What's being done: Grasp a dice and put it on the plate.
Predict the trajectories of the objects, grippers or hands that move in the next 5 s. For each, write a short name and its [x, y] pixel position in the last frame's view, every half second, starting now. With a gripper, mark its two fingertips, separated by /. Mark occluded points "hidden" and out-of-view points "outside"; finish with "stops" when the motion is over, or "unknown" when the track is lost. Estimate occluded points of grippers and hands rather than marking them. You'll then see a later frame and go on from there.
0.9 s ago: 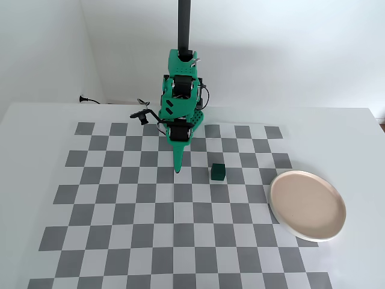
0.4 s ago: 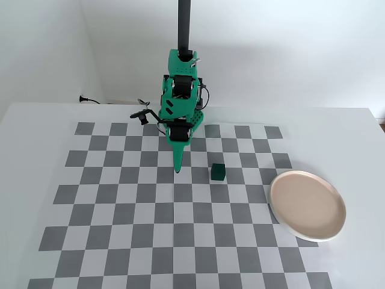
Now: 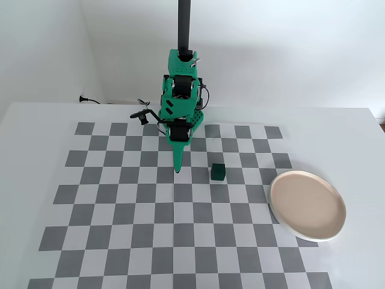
dark green cube: [218, 172] [218, 172] [218, 172] [218, 172] [218, 172] [218, 172] [218, 172] [218, 172] [219, 172] [220, 173] [229, 162]
gripper: [177, 173]/[177, 173] [177, 173]/[177, 173] [176, 174]/[176, 174] [177, 171]/[177, 171] [194, 162]/[203, 160] [203, 161]/[215, 156] [209, 168]/[225, 162] [209, 176]/[226, 170] [211, 180]/[226, 174] [213, 179]/[223, 176] [223, 169]/[233, 165]

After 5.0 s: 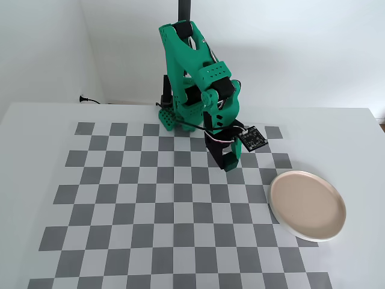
dark green cube: [229, 162] [260, 169] [291, 176] [299, 186] [306, 196] [311, 202] stops
gripper: [223, 169]/[233, 165] [255, 163]/[263, 157] [284, 184]/[292, 178] [297, 203]/[305, 196] [299, 201]/[311, 192] [295, 194]/[307, 185] [293, 153]/[293, 153] [231, 156]/[231, 156] [188, 170]/[188, 170] [173, 176]/[173, 176] [176, 173]/[176, 173]

